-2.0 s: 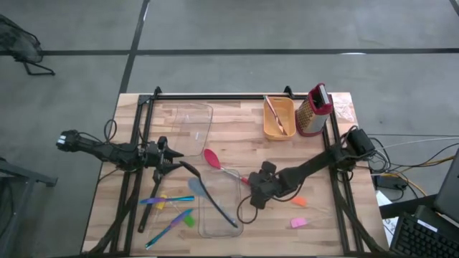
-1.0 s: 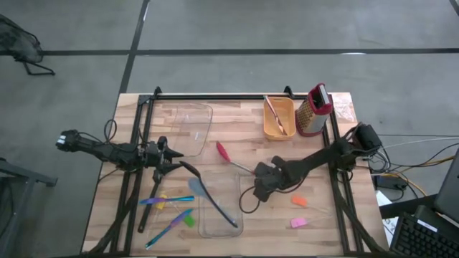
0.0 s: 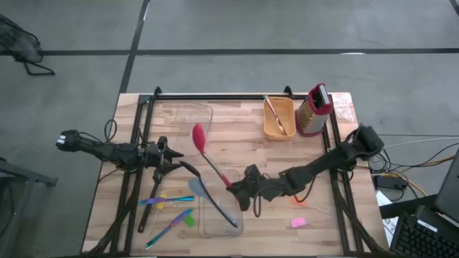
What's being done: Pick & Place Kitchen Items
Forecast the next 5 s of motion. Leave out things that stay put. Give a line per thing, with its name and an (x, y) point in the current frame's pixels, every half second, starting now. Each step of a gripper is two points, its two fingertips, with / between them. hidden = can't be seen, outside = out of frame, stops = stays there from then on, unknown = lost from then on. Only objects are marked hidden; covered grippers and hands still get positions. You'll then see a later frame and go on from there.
red serving spoon: (212, 162) (209, 177) (210, 186) (215, 188) stops
robot's left gripper: (184, 157)/(183, 166) (184, 157)/(183, 166) (184, 157)/(183, 166) (184, 157)/(183, 166) (184, 157)/(183, 166) (183, 153)/(183, 161) (181, 145)/(181, 152) (175, 143)/(175, 152) (169, 148)/(170, 156) (168, 163)/(169, 171) (166, 178)/(167, 186)
robot's right gripper: (226, 188)/(227, 186) (219, 203)/(220, 201) (222, 214)/(225, 210) (223, 216)/(226, 207) (235, 198)/(239, 187) (246, 182)/(248, 177) (258, 164)/(258, 164) (269, 152)/(269, 152) (277, 153)/(277, 153) (282, 146)/(282, 146) (282, 147)/(282, 147)

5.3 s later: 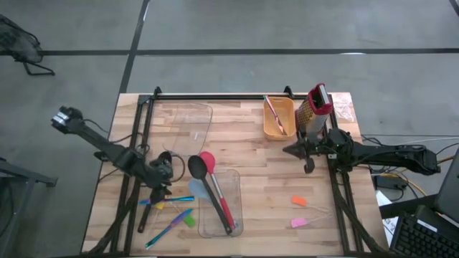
iridescent table knife: (167, 199) (167, 199) (167, 199) (167, 199) (167, 199) (166, 199) (161, 196) (153, 190) (152, 177) (174, 156) (193, 147)
robot's left gripper: (171, 185)/(171, 193) (173, 191)/(173, 199) (171, 195)/(171, 204) (173, 196)/(173, 205) (173, 198)/(173, 202) (173, 199)/(173, 201) (170, 196)/(170, 198) (160, 189)/(160, 190) (160, 175)/(160, 177) (185, 154)/(185, 156) (207, 141)/(207, 143)
robot's right gripper: (282, 150)/(282, 150) (282, 146)/(282, 146) (283, 145)/(283, 145) (283, 147)/(283, 147) (283, 147)/(283, 147) (283, 147)/(283, 147) (283, 147)/(283, 147) (283, 147)/(283, 147) (283, 146)/(283, 146) (281, 149)/(281, 148) (260, 147)/(260, 138)

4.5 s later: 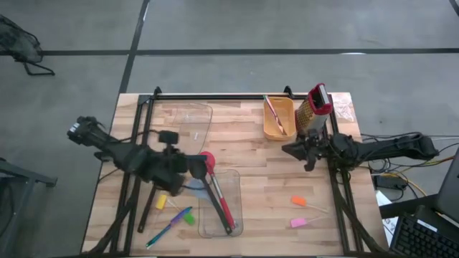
iridescent table knife: (174, 156) (193, 147) (204, 142) (204, 142) (205, 142) (205, 142) (205, 142) (238, 118) (269, 111) (276, 114) (277, 112)
robot's left gripper: (185, 154)/(185, 156) (207, 141)/(207, 143) (211, 140)/(211, 142) (211, 140)/(211, 142) (211, 140)/(211, 142) (212, 140)/(211, 143) (214, 136)/(214, 147) (212, 135)/(212, 146) (209, 138)/(209, 149) stops
robot's right gripper: (281, 149)/(281, 148) (260, 147)/(260, 138) (239, 150)/(239, 140) (228, 152)/(228, 143) (228, 150)/(229, 147) (229, 148)/(229, 148) (229, 145)/(229, 145) (251, 123)/(251, 123) (276, 118)/(276, 118) (283, 116)/(283, 116) (284, 121)/(285, 120)

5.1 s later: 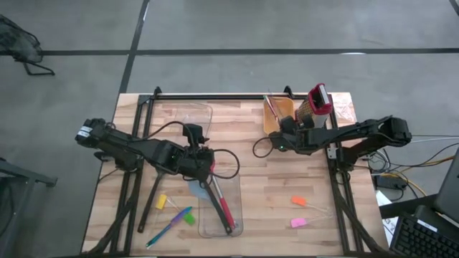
robot's left gripper: (207, 137)/(208, 148) (202, 141)/(203, 151) (176, 163)/(179, 173) (172, 206)/(174, 217) (168, 215)/(170, 225) (167, 219)/(170, 229) (167, 221)/(170, 231) (168, 224)/(169, 226) (169, 225)/(169, 228) (166, 229)/(166, 232) (171, 221)/(171, 224)
robot's right gripper: (284, 121)/(286, 120) (278, 124)/(284, 121) (273, 126)/(280, 121) (272, 128)/(278, 124) (272, 130)/(277, 127) (272, 130)/(275, 128) (272, 130)/(274, 128) (272, 130)/(275, 128) (271, 130)/(275, 128) (272, 130)/(274, 128) (265, 135)/(267, 133)

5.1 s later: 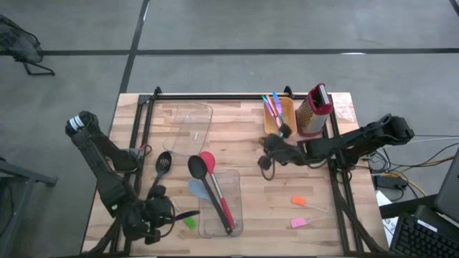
iridescent table knife: (170, 220) (182, 220) (191, 217) (196, 216) (200, 212) (202, 209) (209, 212) (225, 185) (246, 158) (266, 134) (282, 118)
robot's left gripper: (174, 218)/(174, 221) (188, 218)/(188, 221) (200, 216)/(199, 219) (202, 214)/(200, 217) (207, 206)/(206, 208) (208, 206)/(207, 208) (209, 202)/(208, 207) (209, 197)/(207, 206) (211, 186)/(210, 195) (213, 172)/(211, 180) (203, 161)/(202, 169)
robot's right gripper: (258, 141)/(260, 139) (243, 180)/(242, 177) (228, 198)/(223, 188) (223, 213)/(215, 203) (223, 214)/(217, 207) (220, 210)/(219, 210) (220, 209)/(220, 209) (222, 190)/(222, 190) (234, 155)/(234, 155) (256, 131)/(256, 131) (271, 106)/(271, 106)

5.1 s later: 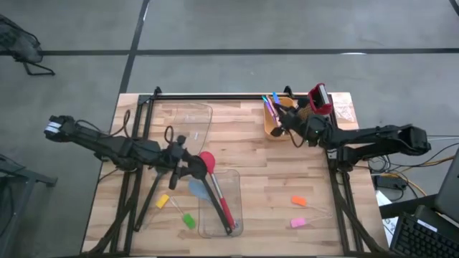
robot's left gripper: (201, 161)/(201, 169) (198, 162)/(198, 169) (198, 162)/(197, 169) (198, 163)/(197, 170) (198, 164)/(197, 171) (198, 164)/(197, 171) (197, 167)/(195, 174) (188, 180)/(186, 186) (168, 184)/(169, 187) (154, 178)/(160, 184) (153, 178)/(159, 184)
robot's right gripper: (273, 103)/(273, 103) (271, 105)/(271, 105) (271, 106)/(271, 106) (280, 104)/(280, 104) (277, 104)/(277, 104) (275, 106)/(276, 106) (274, 104)/(279, 101) (264, 115)/(270, 109) (253, 136)/(256, 129) (250, 139)/(254, 131) (249, 139)/(253, 132)

